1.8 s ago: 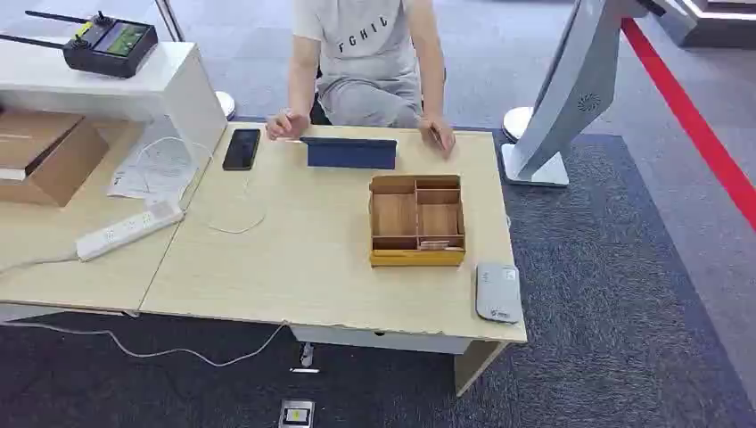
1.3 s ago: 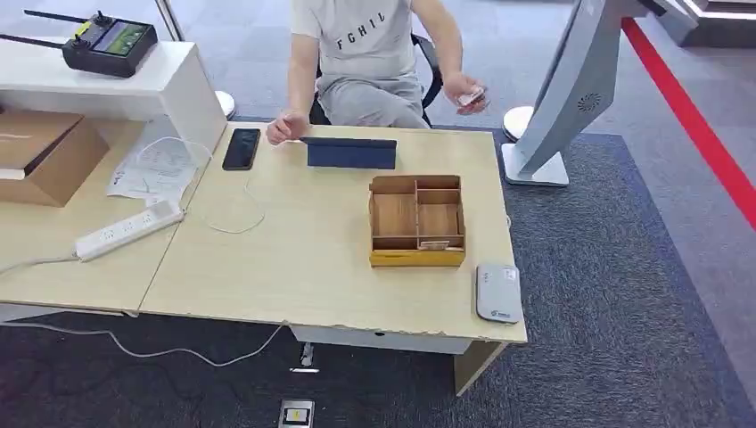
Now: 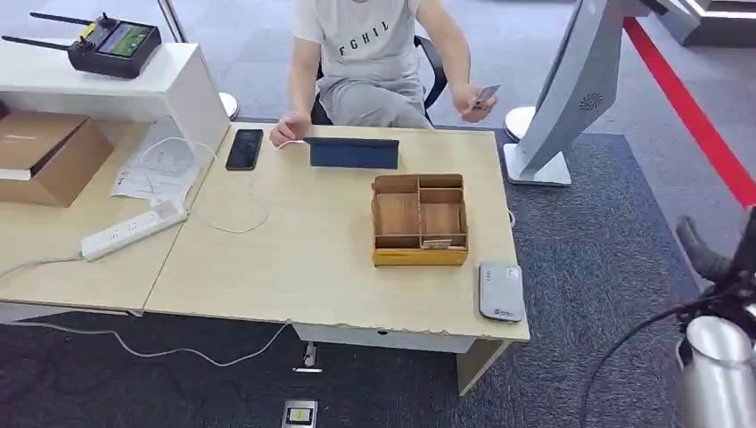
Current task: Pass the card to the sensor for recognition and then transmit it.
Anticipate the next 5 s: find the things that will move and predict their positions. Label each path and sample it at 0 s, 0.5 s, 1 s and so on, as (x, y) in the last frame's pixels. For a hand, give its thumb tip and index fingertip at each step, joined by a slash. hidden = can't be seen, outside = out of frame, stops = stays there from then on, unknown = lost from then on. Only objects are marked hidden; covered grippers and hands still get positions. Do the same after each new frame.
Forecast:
white printed card: (486, 96) (500, 104) (512, 110) hidden hidden (553, 166) (539, 190) (525, 225) (521, 254) (525, 274) (527, 288)
human hand on the right: (478, 98)/(487, 108) (496, 100)/(507, 108) (513, 107)/(527, 113) (527, 133)/(543, 139) (523, 144)/(531, 152) (511, 148)/(506, 159) (464, 152)/(465, 161) (432, 154)/(442, 159) stops
robot hand: (684, 220)/(752, 209) (603, 188)/(658, 140) (539, 162)/(582, 88) (549, 160)/(579, 102) (550, 160)/(569, 120) (547, 160)/(557, 140) (531, 188)/(535, 175) (516, 226)/(519, 212) (512, 254)/(515, 241) (515, 274)/(519, 262) (518, 288)/(521, 276)

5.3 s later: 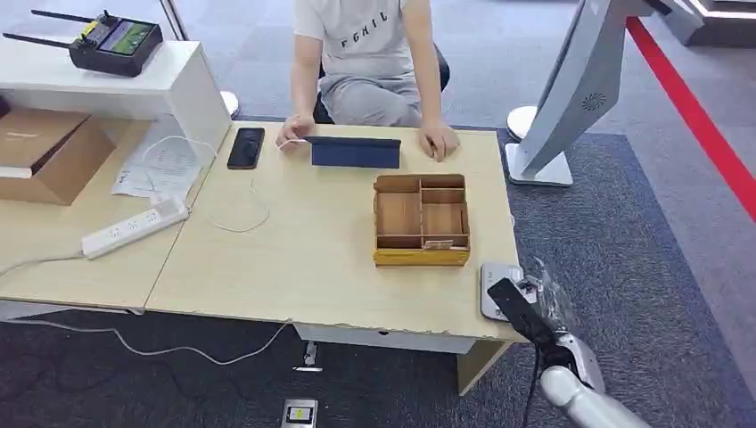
white printed card: (527, 292) (520, 263) (501, 211) (473, 206) (436, 193) hidden hidden hidden hidden (415, 137) (420, 146)
human hand on the right: (428, 154)/(438, 158) (427, 153)/(437, 158) (427, 153)/(438, 158) (428, 154)/(437, 158) (414, 102)/(421, 109) (396, 117)/(405, 128) (395, 140)/(406, 151) (405, 124)/(415, 130) (414, 109)/(424, 116) (418, 135)/(426, 144) (414, 139)/(429, 150)
robot hand: (519, 292)/(522, 281) (512, 263)/(514, 251) (491, 210)/(492, 196) (464, 207)/(461, 194) (433, 195)/(424, 180) (423, 171)/(414, 159) (420, 162)/(412, 150) (415, 169)/(412, 135) (411, 188)/(420, 124) (430, 208)/(452, 147) (419, 239)/(436, 164)

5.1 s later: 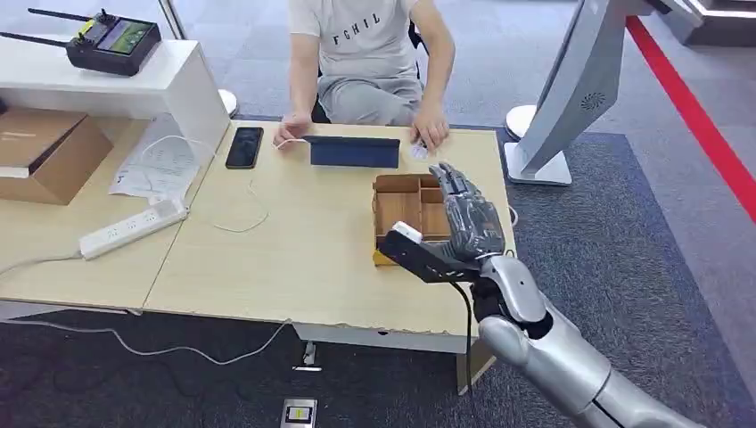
human hand on the right: (413, 140)/(430, 151) (415, 151)/(422, 167) (416, 149)/(425, 163) stops
robot hand: (417, 245)/(432, 168) (425, 251)/(444, 184) (428, 253)/(446, 189) (423, 252)/(441, 189) (423, 253)/(442, 195) (424, 253)/(444, 197) (423, 253)/(443, 200) (425, 253)/(445, 203) (426, 253)/(448, 206) (429, 253)/(445, 211) (437, 250)/(442, 226)

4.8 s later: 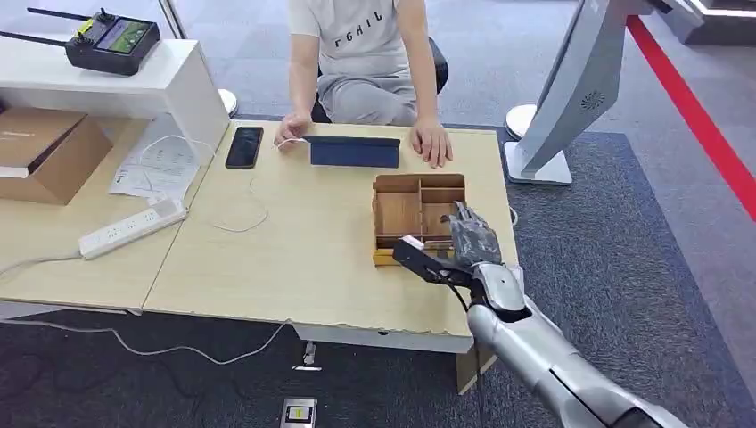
thin pale card: (436, 245) (438, 242) (436, 246) (433, 249) (432, 251) (434, 247) (442, 234) (450, 223) (449, 196) (435, 157) hidden
wooden desk organizer: (421, 220) (421, 232) (419, 233) (418, 234) (416, 236) (416, 236) (418, 233) stops
human hand on the right: (416, 149)/(425, 161) (416, 149)/(425, 161) (416, 149)/(425, 161) (416, 149)/(425, 161) (416, 149)/(425, 161) (416, 149)/(425, 161) (416, 149)/(425, 161) (416, 149)/(425, 161) (415, 148)/(425, 160) (407, 114)/(415, 124) (404, 109)/(412, 120)
robot hand: (435, 252)/(442, 220) (439, 248)/(443, 235) (436, 251)/(440, 239) (433, 254)/(437, 242) (432, 256)/(435, 244) (434, 252)/(438, 240) (442, 241)/(443, 228) (449, 231)/(445, 219) (451, 201)/(445, 188) (438, 162)/(431, 145) (421, 146)/(414, 127)

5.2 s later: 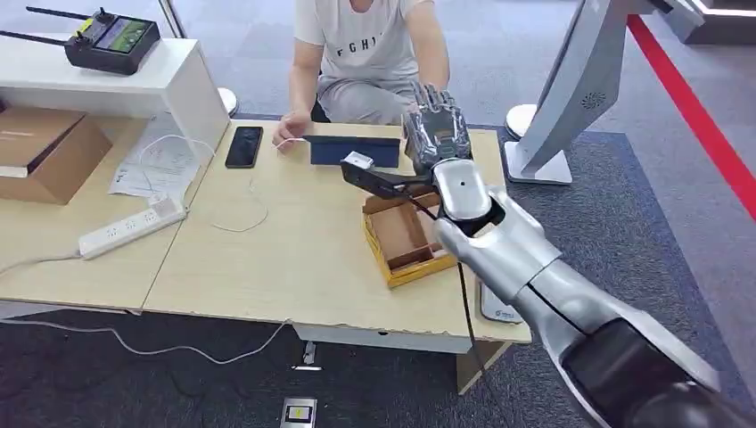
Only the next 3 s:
human hand on the right: (405, 121)/(413, 132) (403, 116)/(412, 129) (402, 109)/(415, 119) (425, 117)/(437, 127) (430, 141)/(445, 156) (431, 145)/(449, 163) (433, 145)/(450, 163)
robot hand: (415, 145)/(408, 125) (412, 149)/(404, 130) (396, 164)/(400, 115) (404, 163)/(427, 103) (446, 155)/(479, 103) (556, 211)/(596, 167) (669, 319)/(710, 284)

